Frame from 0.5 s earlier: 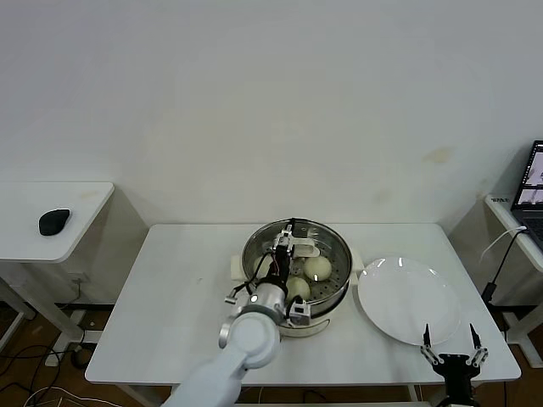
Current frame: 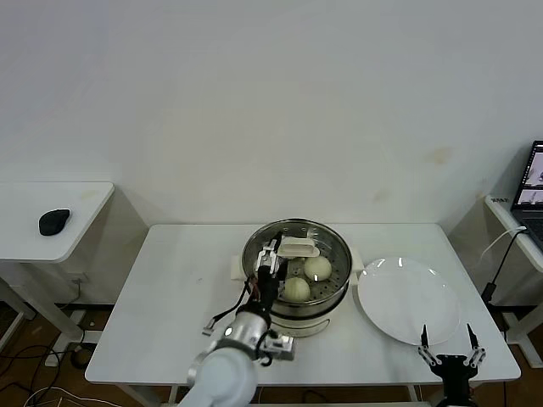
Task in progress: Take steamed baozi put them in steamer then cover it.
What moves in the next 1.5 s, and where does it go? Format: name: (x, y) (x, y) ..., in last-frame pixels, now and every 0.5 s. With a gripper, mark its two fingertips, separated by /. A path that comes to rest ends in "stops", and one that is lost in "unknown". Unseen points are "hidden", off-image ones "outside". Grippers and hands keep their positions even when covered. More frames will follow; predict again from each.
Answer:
robot's left gripper: (286, 232)/(292, 259) (224, 250)/(252, 274) (157, 306)/(196, 312) (138, 344)/(175, 342)
robot's right gripper: (473, 330)/(431, 328) (463, 324)/(421, 326) (441, 328)/(401, 334) (427, 329)/(389, 336)

